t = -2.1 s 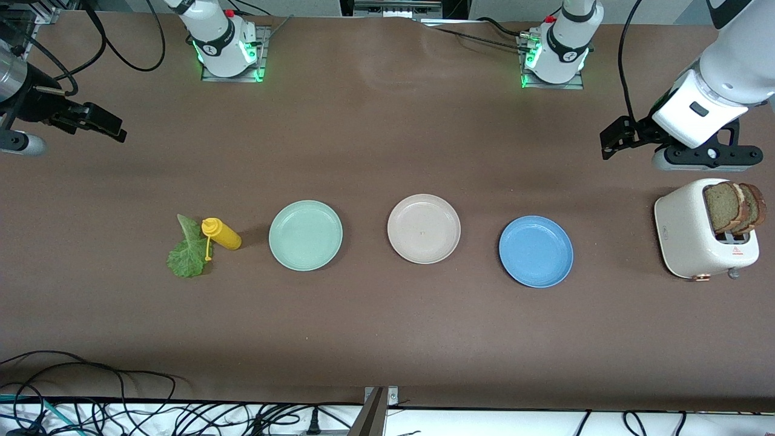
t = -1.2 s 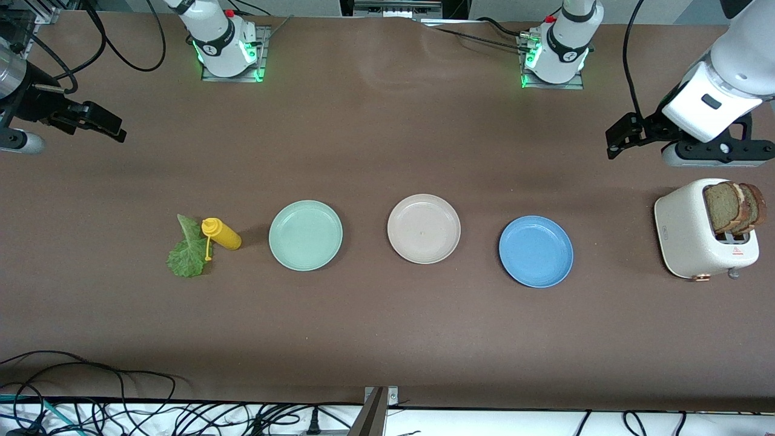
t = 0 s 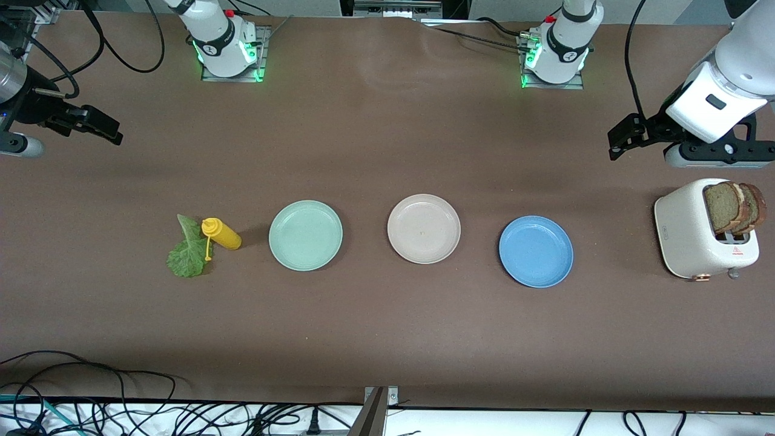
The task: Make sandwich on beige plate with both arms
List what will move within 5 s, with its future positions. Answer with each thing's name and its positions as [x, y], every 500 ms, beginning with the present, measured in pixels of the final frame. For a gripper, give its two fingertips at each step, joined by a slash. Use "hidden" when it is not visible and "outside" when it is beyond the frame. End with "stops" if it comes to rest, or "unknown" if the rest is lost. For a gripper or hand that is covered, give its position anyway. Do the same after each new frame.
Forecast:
robot's right gripper: [71, 133]/[118, 141] [76, 138]/[121, 146] [77, 139]/[123, 147] [77, 139]/[123, 147] [82, 144]/[127, 151] stops

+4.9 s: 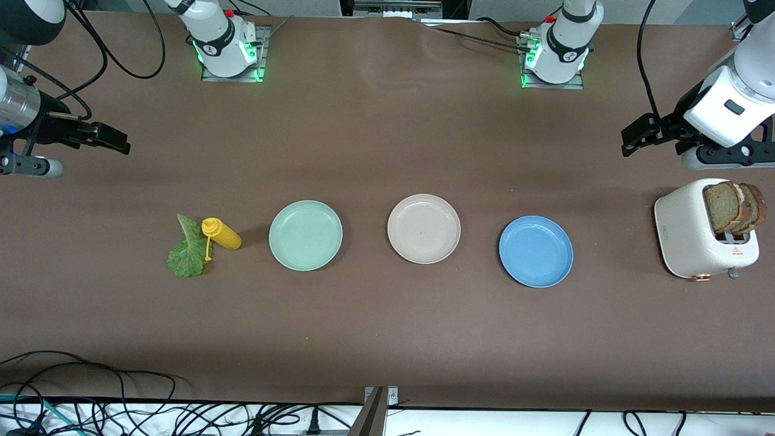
brown bread slice: [725, 208] [725, 208] [725, 208] [725, 208] [725, 208] [725, 208] [725, 208] [726, 208] [710, 207] [652, 205] [594, 203]
robot's left gripper: [625, 151]/[675, 150] [634, 160]/[681, 157] [644, 161]/[692, 157] [678, 168]/[729, 166] [722, 198]/[770, 197] [711, 200]/[754, 202] [708, 198]/[748, 200] [713, 198]/[731, 199] [744, 191]/[750, 191] [730, 195]/[735, 196] [608, 191]/[611, 193]
robot's right gripper: [81, 145]/[126, 150] [84, 151]/[127, 157] [81, 154]/[124, 161] [84, 165]/[125, 170] [92, 182]/[131, 186] [113, 197]/[149, 201] [130, 208]/[164, 210] [152, 222]/[183, 221] [165, 227]/[195, 224] [174, 229]/[201, 226] [187, 231]/[191, 231]

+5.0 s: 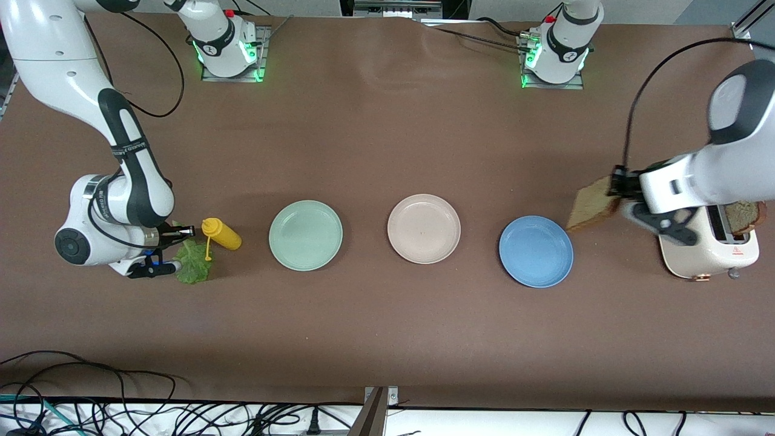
green lettuce leaf: [191, 259] [159, 257] [140, 252] [200, 245] [246, 243] [290, 244] [334, 244] [380, 240] [410, 237] [419, 238] [425, 236]
brown bread slice: [593, 203] [487, 194] [435, 212] [427, 223] [425, 227] stops
robot's left gripper: [607, 191]/[610, 193] [503, 189]/[505, 191] [447, 206]/[449, 207] [442, 219]/[444, 220] [438, 220]/[448, 227] [462, 227]/[483, 244] [524, 217]/[553, 239] [593, 193]/[637, 214] [631, 173]/[681, 188] [636, 154]/[685, 168] [637, 155]/[685, 168]
robot's right gripper: [187, 231]/[191, 231] [155, 226]/[156, 226] [142, 215]/[143, 215] [206, 205]/[207, 205] [256, 205]/[258, 205] [300, 211]/[301, 211] [343, 212]/[345, 212] [397, 209]/[398, 209] [422, 207]/[424, 207] [432, 213]/[433, 213] [433, 211]/[444, 213]

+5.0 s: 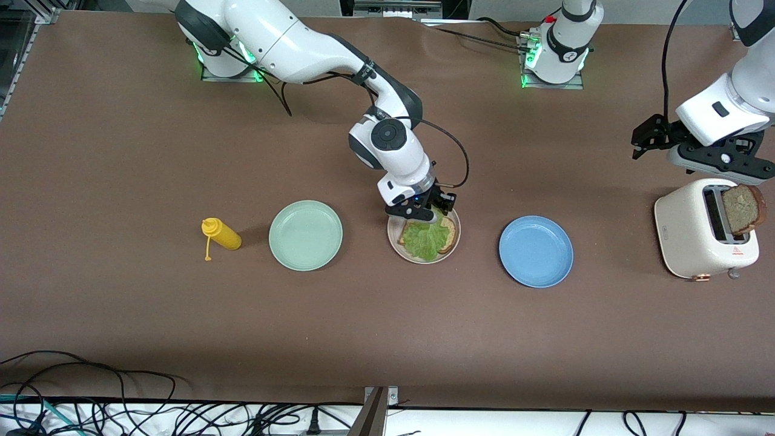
robot's right gripper: [432, 211]/[444, 213] [413, 209]/[438, 217] [340, 203]/[374, 218] [260, 203]/[299, 213] [217, 197]/[259, 202] [189, 198]/[232, 195] [173, 213]/[214, 198] [160, 221]/[195, 199] [163, 223]/[190, 196] [178, 227]/[199, 199] [187, 232]/[207, 204]

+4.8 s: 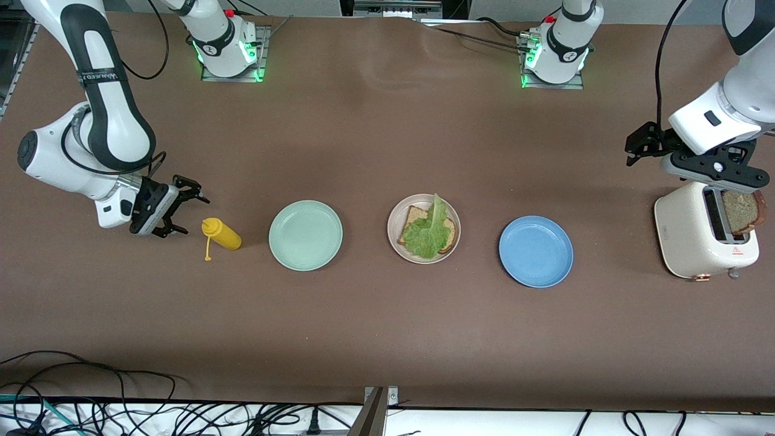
yellow mustard bottle: [222, 234] [222, 234] [222, 234] [222, 234] [223, 233] [229, 233] [235, 239] [246, 246] [273, 238] [317, 216] [348, 200]
robot's right gripper: [186, 230]/[206, 203] [194, 235]/[212, 207] [201, 239]/[218, 211] [210, 243]/[226, 214] [219, 243]/[231, 221] [230, 239]/[235, 227] [237, 242]/[239, 237] [240, 247]/[242, 244] [263, 236]/[266, 233] [307, 211]/[311, 208] [335, 193]/[338, 190]

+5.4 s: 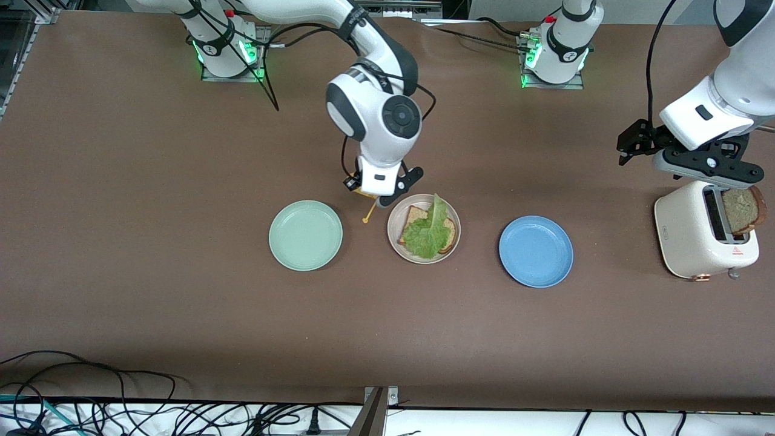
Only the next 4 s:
yellow mustard bottle: [368, 189] [368, 184] [367, 179] [365, 179] [362, 179] [359, 179] [358, 181] [356, 188] [332, 204]
robot's right gripper: [358, 183]/[361, 181] [366, 179]/[369, 176] [361, 174]/[364, 172] [358, 174]/[361, 171] [355, 175]/[357, 172] [352, 174]/[354, 172] [351, 177]/[353, 174] [348, 184]/[351, 181] [324, 195]/[327, 192]

